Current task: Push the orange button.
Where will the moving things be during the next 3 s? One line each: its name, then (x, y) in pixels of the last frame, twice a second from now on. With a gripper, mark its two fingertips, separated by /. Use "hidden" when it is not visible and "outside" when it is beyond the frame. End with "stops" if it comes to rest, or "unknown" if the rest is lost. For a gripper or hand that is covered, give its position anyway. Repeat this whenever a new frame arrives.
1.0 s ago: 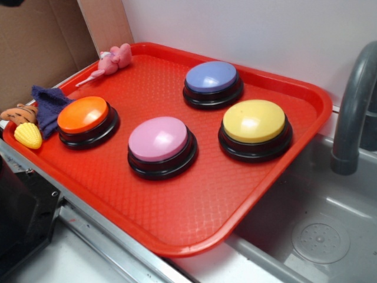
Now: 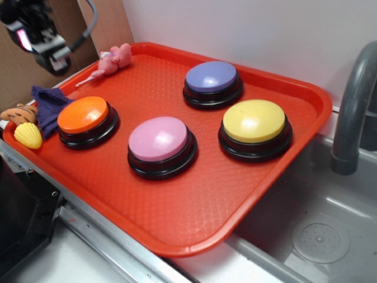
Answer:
robot's right gripper: (37, 52)/(61, 70) (73, 95)/(94, 112) (85, 99)/(107, 113) (60, 80)/(82, 100) (30, 43)/(53, 61) (27, 16)/(54, 31) (28, 6)/(56, 19)

